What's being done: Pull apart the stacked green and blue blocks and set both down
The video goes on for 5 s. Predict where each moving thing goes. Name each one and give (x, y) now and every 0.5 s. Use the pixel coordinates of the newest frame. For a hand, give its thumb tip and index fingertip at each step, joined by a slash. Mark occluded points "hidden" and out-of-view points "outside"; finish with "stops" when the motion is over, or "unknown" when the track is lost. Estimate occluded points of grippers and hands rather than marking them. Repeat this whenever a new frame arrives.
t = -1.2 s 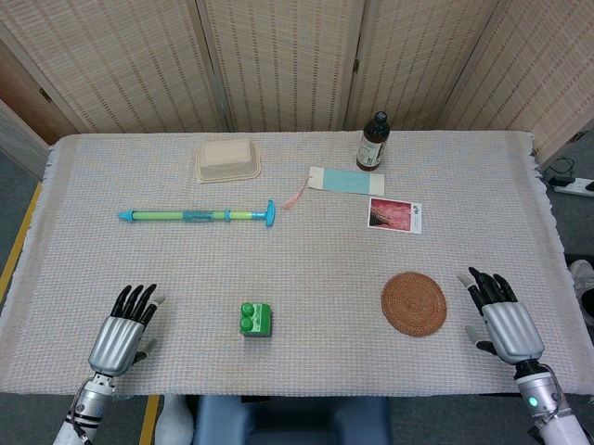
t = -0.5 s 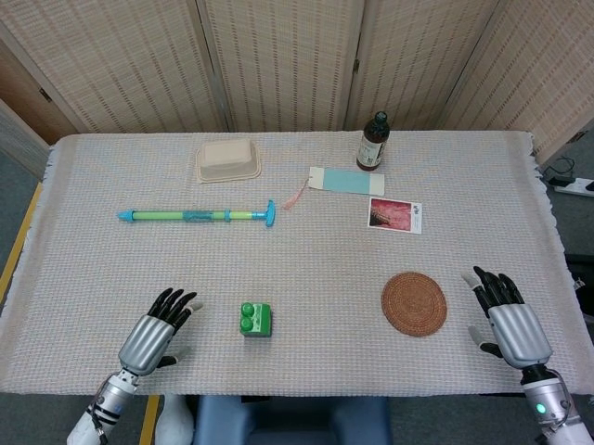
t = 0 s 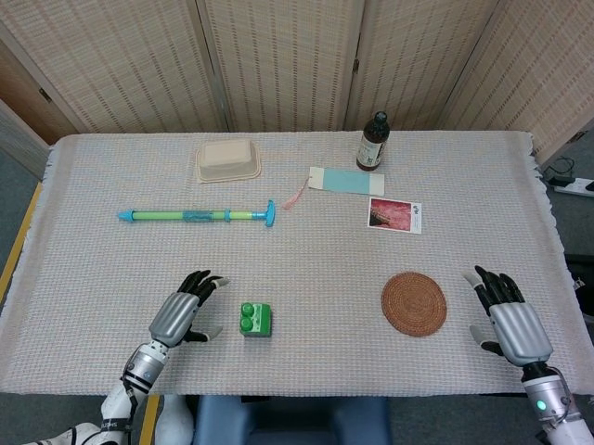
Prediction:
green toy block: (255, 320) (255, 320) (255, 320) (254, 317) (252, 313) (252, 309) (255, 302) (257, 303) (260, 301) (261, 301) (265, 298)
blue toy block: (260, 322) (260, 322) (260, 322) (259, 319) (260, 315) (263, 309) (267, 303) (270, 304) (273, 302) (275, 302) (277, 299)
left robot hand: (221, 328)/(229, 281) (236, 334)/(241, 288) (247, 339)/(253, 297) (254, 337)/(259, 299) (254, 333)/(256, 295) (254, 328)/(256, 290) (258, 321)/(259, 283) (261, 322)/(261, 284) (262, 321)/(265, 281) (263, 321)/(266, 281) (267, 319)/(270, 278)
right robot hand: (471, 326)/(463, 273) (471, 326)/(464, 273) (472, 327)/(465, 273) (474, 327)/(466, 272) (458, 328)/(449, 273) (402, 331)/(391, 278) (334, 329)/(320, 278) (298, 322)/(284, 272) (282, 326)/(267, 276) (277, 322)/(268, 279) (279, 318)/(272, 278)

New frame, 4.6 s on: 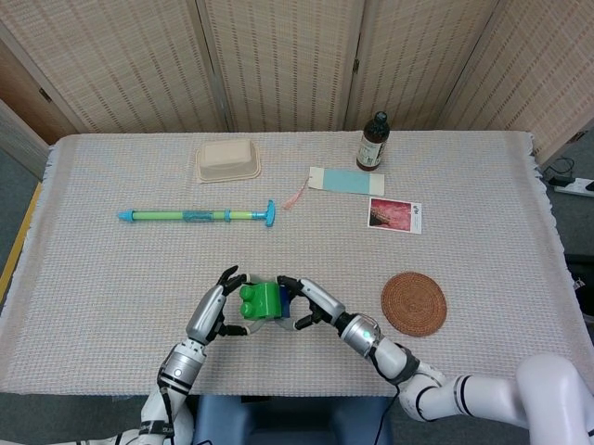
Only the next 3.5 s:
green toy block: (261, 301) (265, 298) (263, 293) (239, 294) (230, 303) (239, 305) (243, 307) (243, 308)
blue toy block: (275, 302) (277, 299) (282, 296) (320, 293) (357, 293) (350, 292) (327, 294) (324, 294)
left robot hand: (264, 321)/(266, 281) (268, 318)/(270, 277) (267, 313)/(268, 272) (242, 313)/(243, 276) (233, 320)/(233, 285) (239, 324)/(236, 275) (229, 334)/(237, 276) (169, 336)/(179, 283)
right robot hand: (277, 321)/(269, 280) (280, 318)/(273, 277) (286, 314)/(279, 275) (327, 309)/(315, 272) (366, 309)/(353, 273) (372, 311)/(355, 268) (399, 306)/(377, 257) (470, 321)/(457, 268)

